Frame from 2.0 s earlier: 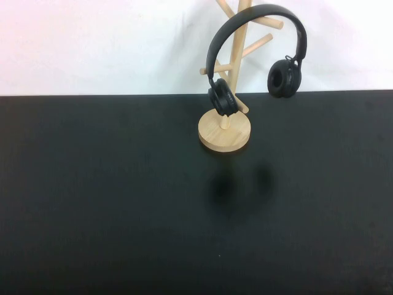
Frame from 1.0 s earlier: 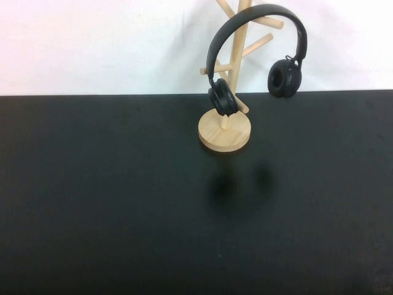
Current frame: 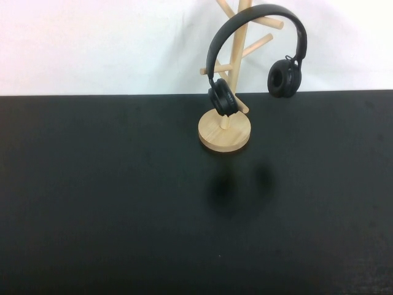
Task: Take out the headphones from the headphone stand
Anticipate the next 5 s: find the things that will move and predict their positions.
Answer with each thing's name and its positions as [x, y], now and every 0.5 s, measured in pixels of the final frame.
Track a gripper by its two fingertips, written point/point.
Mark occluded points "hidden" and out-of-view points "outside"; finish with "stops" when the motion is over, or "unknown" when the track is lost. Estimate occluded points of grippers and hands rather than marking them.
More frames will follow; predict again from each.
black headphones: [257, 60] [257, 60] [257, 60] [257, 60] [257, 60] [257, 60] [258, 60] [261, 63] [272, 56] [260, 111] [229, 192]
black robot gripper: outside outside outside [296, 61]/[308, 34] [290, 54]/[301, 29] [287, 43]/[299, 19] [289, 39]/[298, 20] [292, 31]/[296, 25] [307, 22]/[311, 16] [302, 76]/[307, 71] [276, 158]/[283, 154]

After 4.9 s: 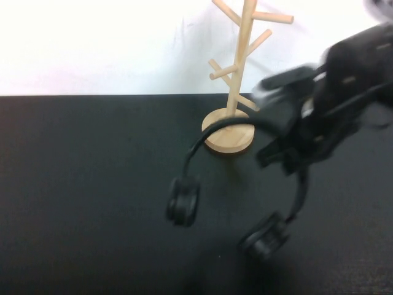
black headphones: [238, 187] [194, 211] stops
black robot gripper: [287, 152]/[293, 148] [235, 183]/[241, 179] [233, 189]/[243, 184] [294, 175]/[318, 166] [349, 170]/[375, 159] [376, 175]/[392, 163] outside outside outside outside outside

